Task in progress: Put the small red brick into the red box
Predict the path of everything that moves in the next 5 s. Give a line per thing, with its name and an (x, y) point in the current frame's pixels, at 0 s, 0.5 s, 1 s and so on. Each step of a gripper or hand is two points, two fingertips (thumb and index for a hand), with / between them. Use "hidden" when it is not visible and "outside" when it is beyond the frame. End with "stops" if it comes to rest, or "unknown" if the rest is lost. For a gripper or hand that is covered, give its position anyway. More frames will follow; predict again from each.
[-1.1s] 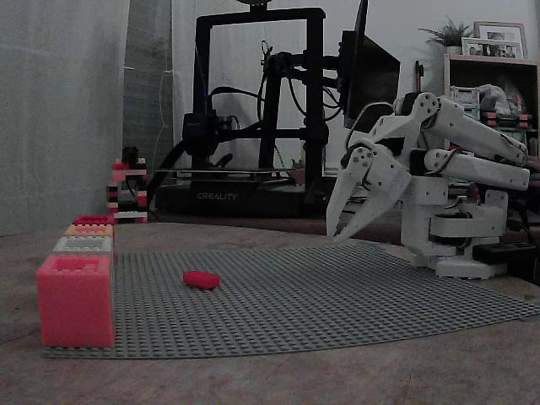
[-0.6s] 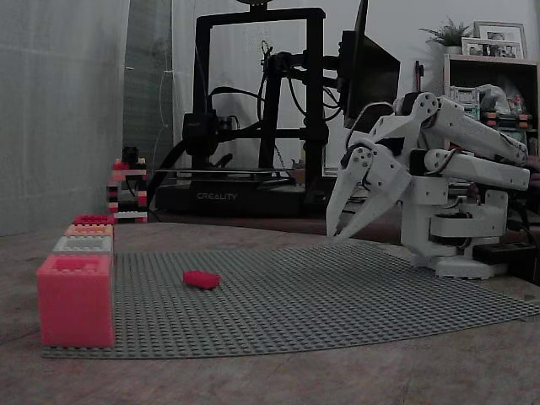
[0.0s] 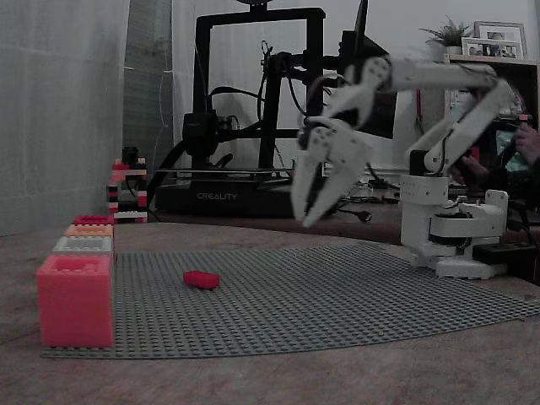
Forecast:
small red brick: (202, 279) (202, 279) (202, 279) (200, 278) (198, 275) (171, 237) (128, 175) (100, 199) hidden hidden hidden
human hand: (516, 138)/(521, 126) (499, 129)/(501, 119) (491, 129)/(493, 120) (488, 130)/(490, 121) (488, 130)/(490, 121) (484, 131)/(485, 121) (478, 132)/(478, 122) (471, 138)/(472, 128) (474, 134)/(475, 124) outside outside
gripper: (306, 225)/(306, 225) (243, 240)/(231, 237) (219, 267)/(199, 264) (210, 282)/(191, 281) (206, 284)/(197, 283) (175, 231)/(166, 227) (130, 183)/(124, 177) (100, 209)/(95, 203) (98, 212)/(90, 201) (180, 168)/(180, 168) (324, 240)/(324, 240)

